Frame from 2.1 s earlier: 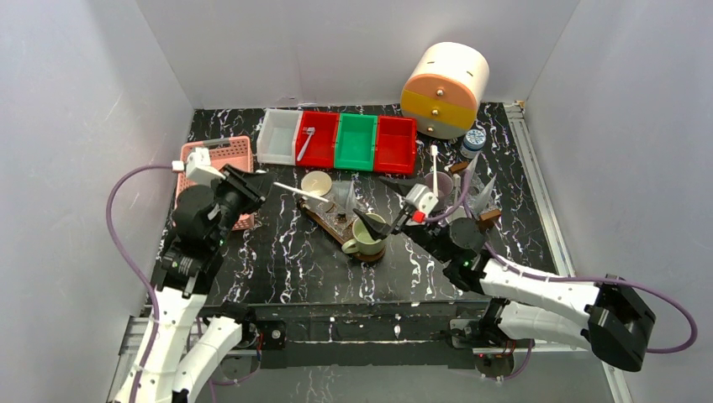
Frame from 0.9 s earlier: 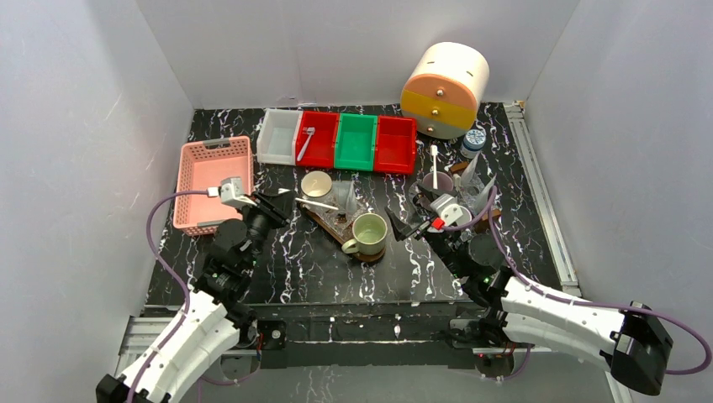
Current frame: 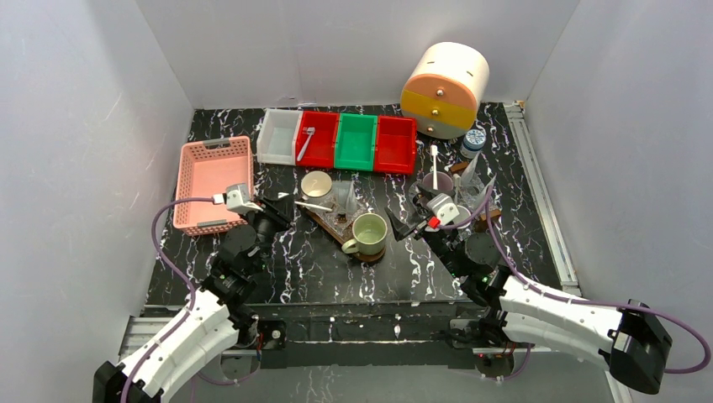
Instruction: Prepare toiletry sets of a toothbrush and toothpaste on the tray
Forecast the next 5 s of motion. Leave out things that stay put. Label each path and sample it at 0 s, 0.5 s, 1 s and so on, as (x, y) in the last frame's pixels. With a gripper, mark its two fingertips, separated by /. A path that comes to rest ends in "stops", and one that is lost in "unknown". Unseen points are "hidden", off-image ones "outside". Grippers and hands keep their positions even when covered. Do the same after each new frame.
robot's left gripper: (288, 195)/(292, 193) (293, 193)/(297, 192) (300, 194)/(304, 193) (302, 194)/(306, 193) (305, 195)/(309, 194) (300, 196)/(312, 192) (288, 183)/(311, 175) (273, 152)/(295, 142) (289, 156)/(302, 150) (295, 159)/(304, 155) (299, 159)/(305, 157)

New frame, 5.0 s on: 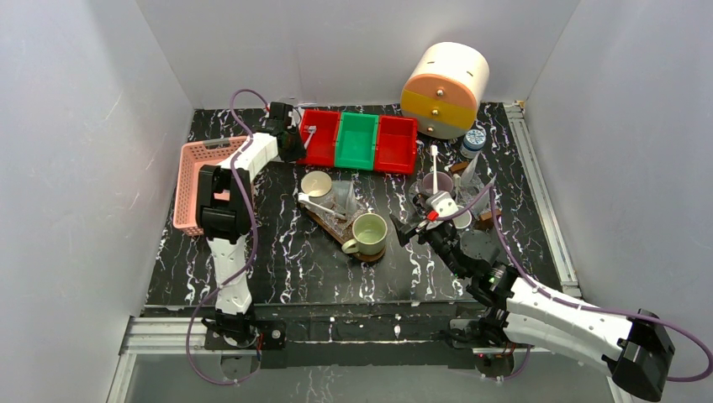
light blue toothbrush: (306, 141) (308, 138) (305, 122) (306, 117) (301, 116) (314, 139) (321, 155) (323, 160) (323, 161) (327, 164) (340, 166)
robot's left gripper: (300, 159)/(305, 157) (307, 156)/(309, 155) (304, 139)/(306, 138) (302, 143)/(304, 142) (292, 146)/(295, 147) (299, 171)/(301, 173) (302, 186)/(305, 188) (305, 188)/(307, 191) (307, 191)/(309, 193) (295, 184)/(311, 199) (244, 175)/(283, 186)
robot's right gripper: (391, 212)/(420, 193) (390, 212)/(419, 193) (387, 207)/(417, 188) (382, 185)/(413, 173) (364, 167)/(394, 157) (345, 152)/(372, 141) (339, 138)/(361, 131) (340, 130)/(353, 127) (340, 127)/(345, 126) (337, 130)/(342, 129) (326, 150)/(330, 145)

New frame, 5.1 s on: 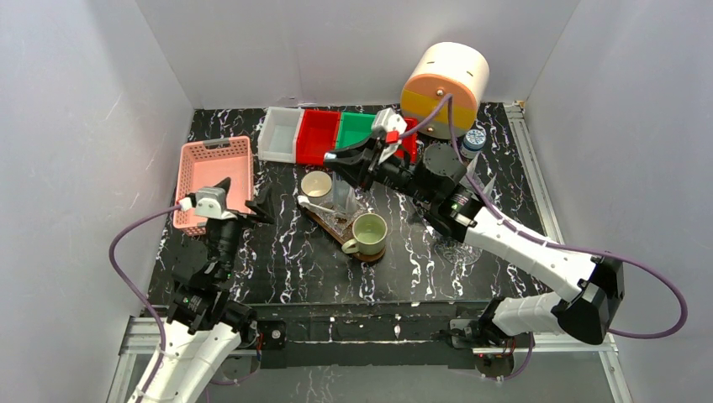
light blue toothbrush: (342, 167) (330, 196) (329, 207) (330, 211) (332, 212) (334, 212) (335, 212) (336, 213) (338, 215) (342, 217) (345, 219)
robot's left gripper: (231, 177)/(271, 181) (193, 191)/(231, 177) (196, 190)/(235, 177) (201, 188)/(240, 177) (205, 187)/(244, 178) (206, 186)/(245, 177) (207, 185)/(246, 176) stops
robot's right gripper: (323, 160)/(326, 154) (305, 198)/(306, 190) (306, 214)/(306, 207) (306, 219)/(306, 212) (309, 221)/(309, 215) (312, 213)/(312, 207) (313, 214)/(313, 208) (314, 216)/(314, 209) (315, 221)/(315, 208) (316, 226)/(319, 192) (339, 187)/(361, 156)

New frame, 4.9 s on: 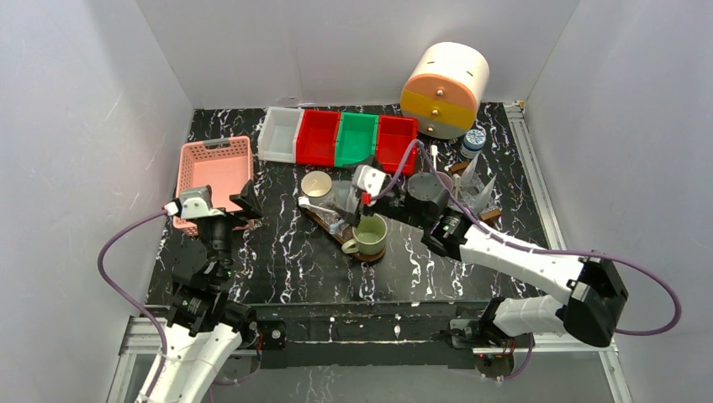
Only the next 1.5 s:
robot's left gripper: (212, 184)/(251, 178) (200, 187)/(241, 183) (170, 209)/(210, 196) (173, 223)/(208, 205)
robot's right gripper: (328, 202)/(342, 166) (397, 160)/(434, 145) (478, 172)/(519, 175) (488, 185)/(529, 187)

